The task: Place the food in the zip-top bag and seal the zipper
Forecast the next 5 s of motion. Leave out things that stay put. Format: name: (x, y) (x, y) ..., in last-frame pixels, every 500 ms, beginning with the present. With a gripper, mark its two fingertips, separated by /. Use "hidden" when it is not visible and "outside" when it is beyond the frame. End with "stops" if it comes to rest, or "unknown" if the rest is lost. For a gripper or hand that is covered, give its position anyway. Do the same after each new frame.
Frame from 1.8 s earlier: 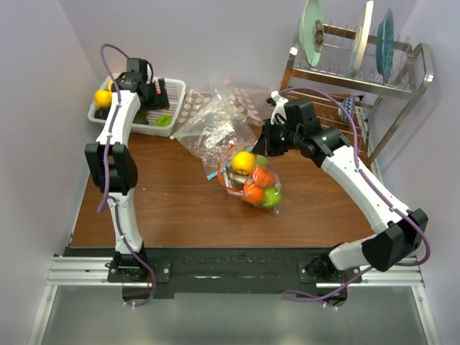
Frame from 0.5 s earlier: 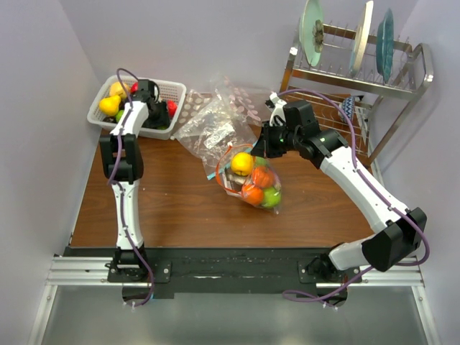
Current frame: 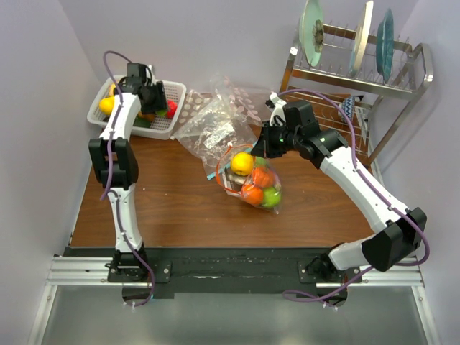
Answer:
green starfruit: (162, 110) (169, 99) (197, 111) (224, 140) (236, 155) (242, 171) (242, 182) stops
robot's left gripper: (156, 112)/(168, 109) (160, 100)/(173, 97) (195, 120)/(207, 120) (222, 155)/(233, 158) (233, 171)/(243, 175) (235, 172)/(247, 177) (233, 160)/(251, 169) (215, 164)/(231, 171) (217, 183)/(223, 184) (215, 179)/(222, 180) (214, 178)/(221, 179)

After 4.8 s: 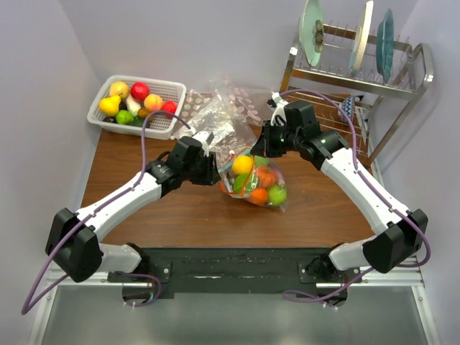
green starfruit: (244, 183) (240, 180) (236, 178) (231, 173) (224, 166) stops
clear zip-top bag with orange zipper: (254, 179) (250, 178) (246, 178) (243, 172) (236, 167) stops
robot's left gripper: (211, 177)/(220, 178) (221, 181)/(221, 181) (214, 164)/(214, 164) (218, 152)/(218, 152) (216, 145)/(216, 145) stops
robot's right gripper: (252, 151)/(252, 151) (253, 155)/(253, 155) (251, 167)/(251, 167) (228, 155)/(228, 155) (222, 143)/(227, 142) (234, 134)/(242, 130) (236, 129)/(242, 126) (231, 127)/(236, 121) (229, 124)/(229, 120) (231, 127)/(230, 122) (234, 126)/(234, 121)

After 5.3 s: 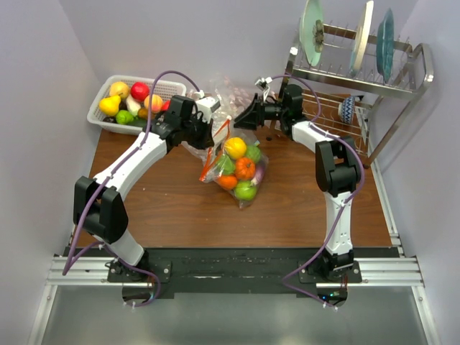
green starfruit: (224, 165) (225, 165) (216, 172) (210, 175) (208, 177) (207, 179) (206, 181) (207, 178) (201, 155) (218, 151) (221, 154)
clear zip-top bag with orange zipper: (236, 164) (236, 164) (229, 170) (227, 171) (226, 171) (226, 171) (225, 172) (225, 171) (216, 154) (238, 156) (241, 164)
robot's left gripper: (213, 144)/(213, 144) (213, 144)/(213, 144) (214, 144)/(214, 144) (199, 138)/(214, 144) (188, 145)/(205, 147) (187, 158)/(203, 158) (200, 161)/(200, 161) (200, 148)/(200, 148) (225, 125)/(225, 125) (238, 140)/(238, 140) (236, 147)/(236, 147)
robot's right gripper: (234, 125)/(235, 121) (236, 126)/(236, 126) (243, 122)/(244, 120) (239, 130)/(243, 125) (238, 131)/(242, 126) (238, 132)/(242, 127) (238, 132)/(242, 127) (236, 134)/(240, 128) (234, 134)/(237, 127) (252, 127)/(255, 121) (254, 138)/(257, 130)

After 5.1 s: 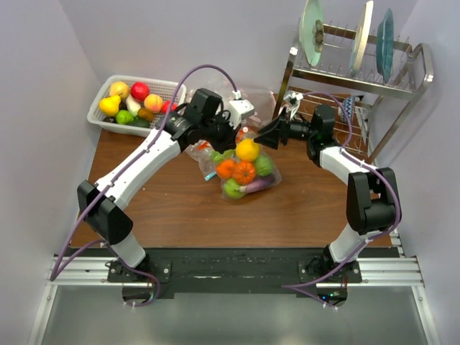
green starfruit: (221, 155) (217, 166) (217, 170) (215, 170) (214, 169) (214, 169) (214, 172) (213, 175) (213, 172) stops
clear zip-top bag with orange zipper: (241, 165) (237, 171) (237, 174) (236, 175) (235, 173) (236, 173) (236, 174) (236, 175) (236, 171) stops
robot's left gripper: (235, 146)/(235, 146) (237, 148)/(237, 148) (241, 151)/(241, 151) (240, 148)/(240, 148) (241, 148)/(241, 148) (240, 146)/(240, 146) (231, 161)/(231, 161) (220, 152)/(228, 160) (215, 125)/(229, 138) (233, 123)/(239, 132) (240, 129)/(243, 133)
robot's right gripper: (254, 139)/(257, 132) (252, 138)/(254, 130) (249, 135)/(248, 132) (251, 138)/(248, 134) (244, 143)/(241, 140) (241, 143)/(241, 143) (242, 138)/(242, 138) stops

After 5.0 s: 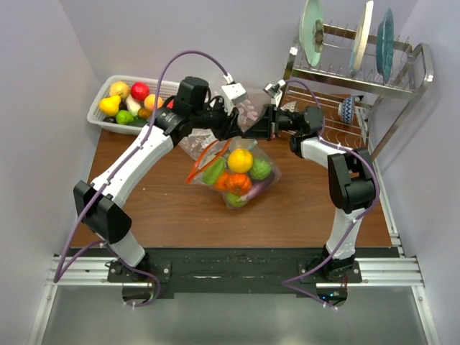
green starfruit: (213, 171) (213, 171) (213, 171) (213, 171) (213, 171) (213, 171) (213, 172) (212, 170) (210, 165) (211, 162) (214, 161)
robot's left gripper: (240, 129)/(243, 132) (232, 122)/(237, 129) (236, 126)/(239, 131) (239, 129)/(239, 130) (239, 129)/(240, 130) (240, 129)/(240, 130) (239, 129)/(240, 130) (239, 129)/(240, 130) (239, 129)/(240, 130) (242, 131)/(242, 133) (244, 135)/(244, 136)
robot's right gripper: (242, 136)/(242, 136) (242, 136)/(242, 136) (242, 136)/(242, 136) (242, 136)/(242, 136) (242, 135)/(241, 134) (249, 127)/(247, 125) (262, 120)/(258, 113) (255, 122)/(263, 108) (245, 146)/(249, 133) (244, 142)/(245, 135) (243, 139)/(243, 139)

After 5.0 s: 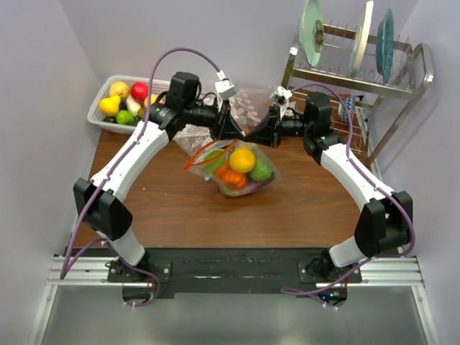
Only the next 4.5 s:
green starfruit: (214, 161) (213, 161) (217, 165) (229, 161) (238, 158) (245, 156) (244, 154) (223, 142) (211, 144) (211, 144)
clear zip-top bag with orange zipper: (234, 165) (234, 166) (239, 161) (245, 155) (252, 151) (261, 151) (261, 149) (236, 146) (227, 148) (227, 148)
robot's left gripper: (244, 135)/(245, 136) (240, 136)/(241, 138) (237, 137)/(238, 139) (234, 143)/(235, 145) (232, 154)/(233, 155) (228, 155)/(229, 156) (224, 151)/(226, 152) (203, 138)/(205, 139) (181, 131)/(204, 136) (173, 165)/(196, 167)
robot's right gripper: (243, 139)/(243, 139) (242, 139)/(242, 139) (246, 131)/(246, 131) (261, 118)/(261, 118) (277, 114)/(277, 114) (291, 114)/(291, 114) (290, 115)/(290, 115) (283, 109)/(295, 112) (291, 119)/(309, 123) (303, 147)/(324, 153)

